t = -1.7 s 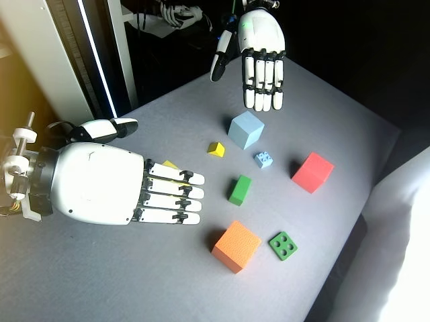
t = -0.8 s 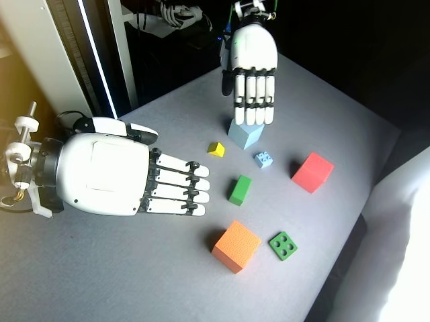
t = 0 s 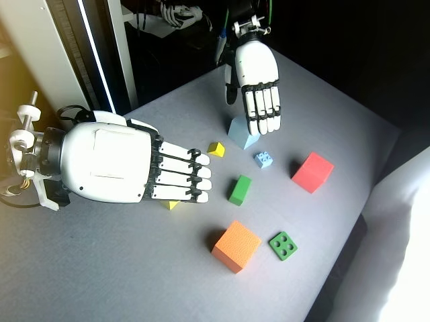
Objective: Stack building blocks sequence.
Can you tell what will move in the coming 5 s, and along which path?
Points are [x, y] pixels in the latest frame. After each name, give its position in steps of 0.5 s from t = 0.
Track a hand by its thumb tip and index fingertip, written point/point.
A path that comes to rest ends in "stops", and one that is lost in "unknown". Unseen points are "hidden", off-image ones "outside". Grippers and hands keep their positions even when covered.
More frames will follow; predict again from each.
light blue cube: [246, 130] [246, 130] [246, 130] [246, 130] [246, 128] [251, 131] [264, 138] [285, 146] [300, 151] [312, 154] [320, 154]
left robot hand: [159, 138]/[209, 160] [160, 136]/[210, 158] [160, 135]/[210, 155] stops
right robot hand: [230, 104]/[254, 135] [231, 109]/[255, 141] [231, 113]/[255, 147] [237, 118]/[255, 148] [238, 119]/[251, 144] [243, 120]/[256, 146] [257, 126]/[272, 156] [278, 131]/[295, 164] [292, 137]/[311, 170] [303, 140]/[323, 173] [311, 141]/[330, 174]

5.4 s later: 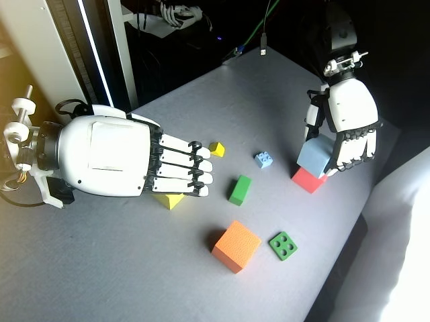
light blue cube: [318, 156] [321, 157] [324, 160] stops
left robot hand: [162, 134]/[210, 154] [162, 133]/[210, 153] [160, 133]/[209, 152] [164, 139]/[212, 158] [169, 149]/[218, 167] [164, 155]/[219, 166] [163, 157]/[216, 166] [164, 162]/[214, 171] [165, 167]/[209, 178] [179, 170]/[217, 180] [199, 173]/[236, 180]
right robot hand: [310, 143]/[328, 175] [312, 144]/[331, 176] [309, 147]/[342, 180] [298, 147]/[354, 184] [297, 139]/[368, 174] [304, 128]/[379, 156] [296, 115]/[359, 138] [269, 99]/[321, 128] [232, 84]/[269, 122] [213, 77]/[238, 118] [208, 76]/[227, 115]

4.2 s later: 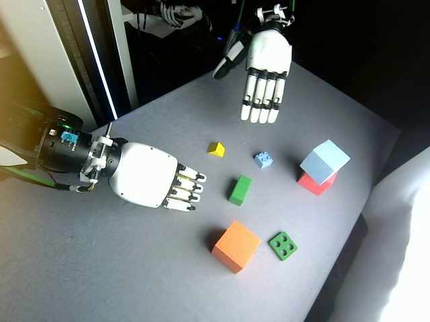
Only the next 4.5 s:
large yellow cube: [169, 185] hidden hidden hidden hidden hidden [254, 228] [251, 227] hidden [250, 227]
left robot hand: [167, 168]/[205, 179] [187, 171]/[224, 180] [207, 175]/[244, 180] [227, 178]/[263, 181] [245, 202]/[282, 217] [250, 213]/[288, 234] [252, 203]/[300, 245] [256, 190]/[316, 253] [261, 165]/[339, 251] [210, 129]/[311, 206]
right robot hand: [216, 77]/[245, 119] [211, 77]/[233, 117] [206, 76]/[222, 114] [202, 76]/[211, 111] stops

